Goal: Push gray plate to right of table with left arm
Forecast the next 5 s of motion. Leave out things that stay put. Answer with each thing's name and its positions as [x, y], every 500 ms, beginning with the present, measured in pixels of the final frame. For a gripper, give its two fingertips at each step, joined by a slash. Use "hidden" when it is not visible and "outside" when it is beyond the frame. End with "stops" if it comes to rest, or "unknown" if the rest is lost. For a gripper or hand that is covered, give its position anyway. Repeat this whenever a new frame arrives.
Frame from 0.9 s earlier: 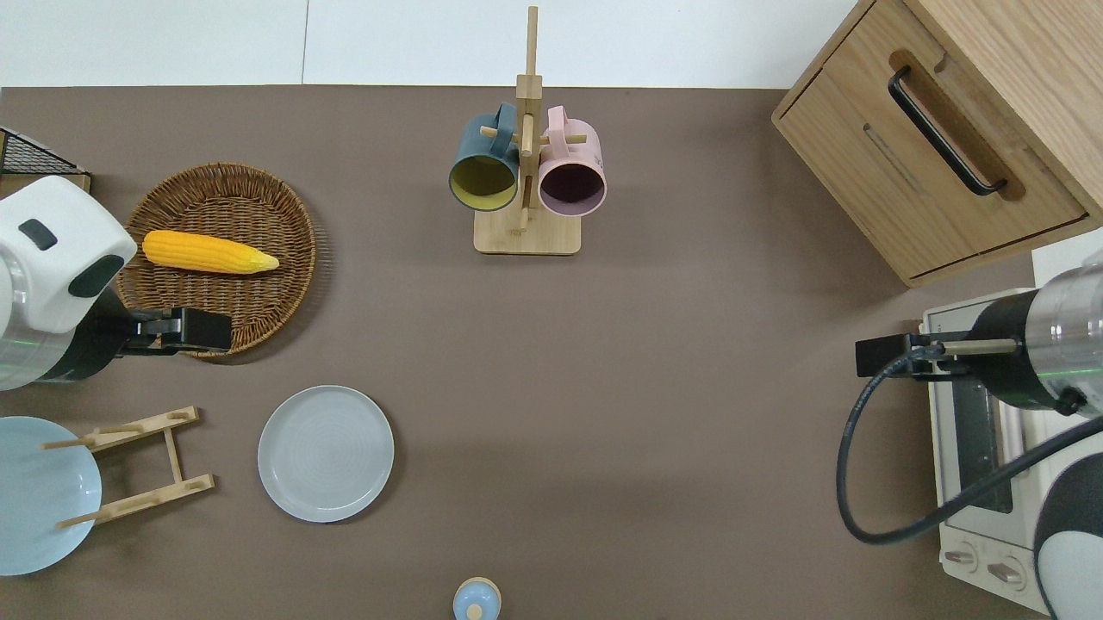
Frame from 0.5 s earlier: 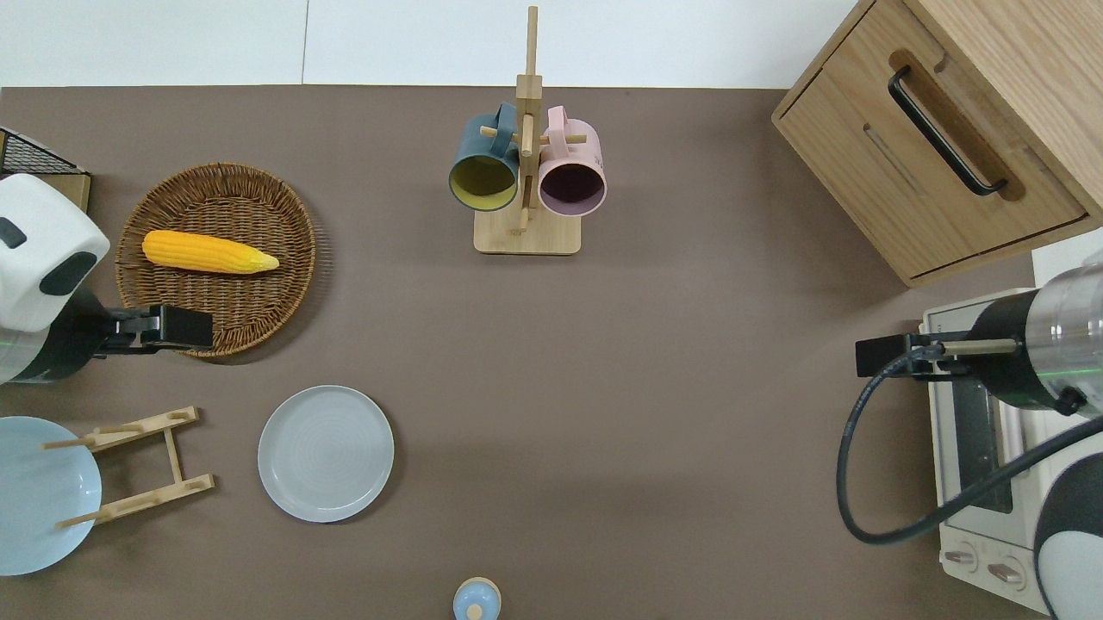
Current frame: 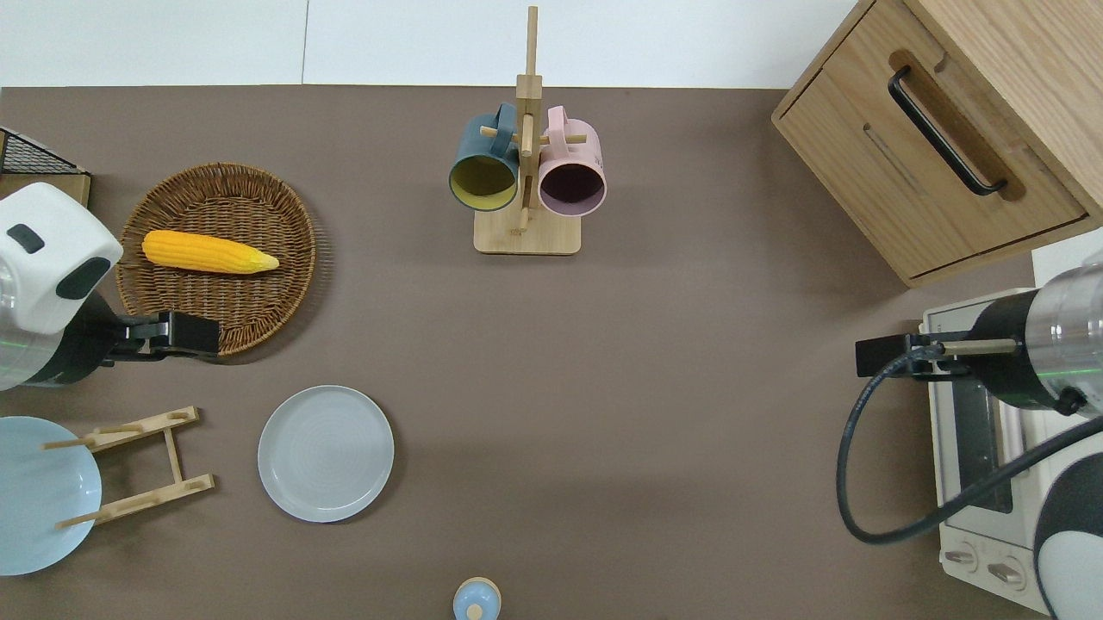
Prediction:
gray plate: [326, 453] [326, 453] [326, 453] [326, 453] [326, 453] [336, 451] [369, 446] [449, 446] [544, 456] [596, 458] [634, 455]
robot's left gripper: [212, 349]/[116, 357] [253, 400]/[174, 410] [268, 435]/[197, 447] [278, 455]/[214, 468] [292, 459]/[239, 467] [275, 460]/[267, 461] [303, 459]/[298, 460] [398, 462]/[393, 463] [498, 477]/[493, 479] [556, 485]/[551, 486] [589, 480]/[584, 482]

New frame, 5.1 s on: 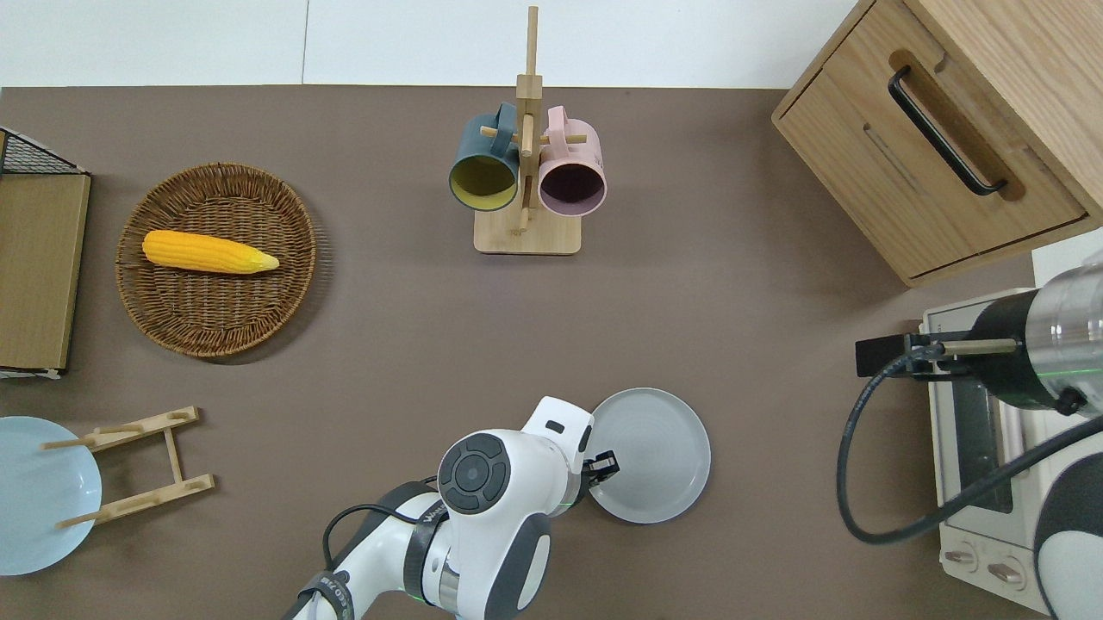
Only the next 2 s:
robot's left gripper: [593, 478]/[587, 481] [602, 471]/[546, 497] [461, 402]/[391, 427] [332, 365]/[254, 374] [238, 319]/[146, 316]

